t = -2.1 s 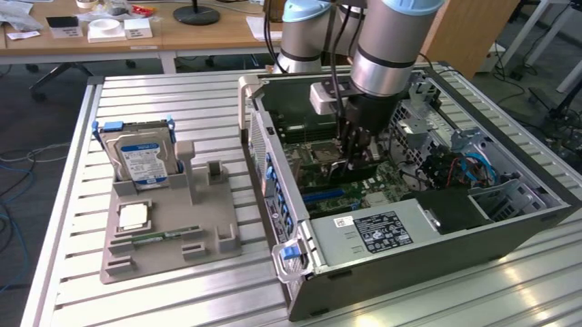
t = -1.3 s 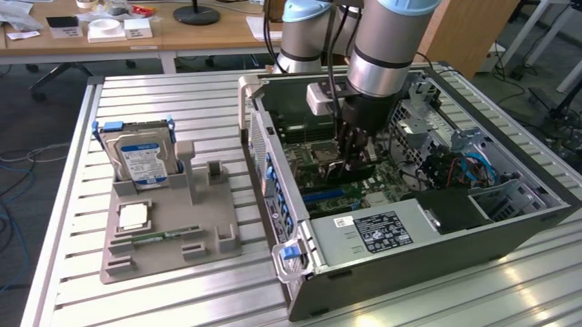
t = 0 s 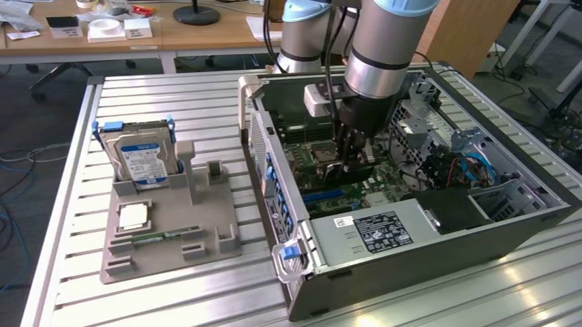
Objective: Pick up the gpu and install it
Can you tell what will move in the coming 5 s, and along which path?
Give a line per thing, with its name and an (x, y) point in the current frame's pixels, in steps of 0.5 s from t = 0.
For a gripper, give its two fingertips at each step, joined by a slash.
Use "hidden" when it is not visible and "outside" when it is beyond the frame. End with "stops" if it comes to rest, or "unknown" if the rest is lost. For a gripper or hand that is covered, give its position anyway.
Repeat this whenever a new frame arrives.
small black graphics card: (348, 174) (347, 175) (346, 176) (345, 177) (344, 178) (344, 178) (343, 179) stops
robot gripper: (346, 172)/(345, 168) (344, 172)/(344, 169) (343, 173)/(343, 169) (342, 174)/(341, 171) (341, 175)/(341, 171) (341, 176)/(340, 172) (340, 177)/(339, 173) stops

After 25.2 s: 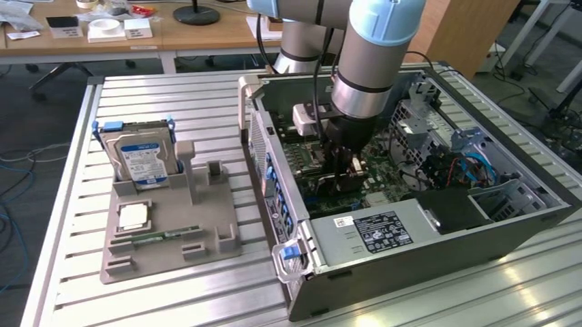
robot gripper: (338, 189)/(332, 174) (340, 185)/(333, 170) (341, 182)/(335, 167) (342, 178)/(336, 164) (344, 175)/(337, 160) (345, 172)/(339, 157) (346, 168)/(340, 153) (347, 166)/(341, 152) (348, 164)/(341, 150) (348, 163)/(342, 148) (350, 159)/(344, 144)

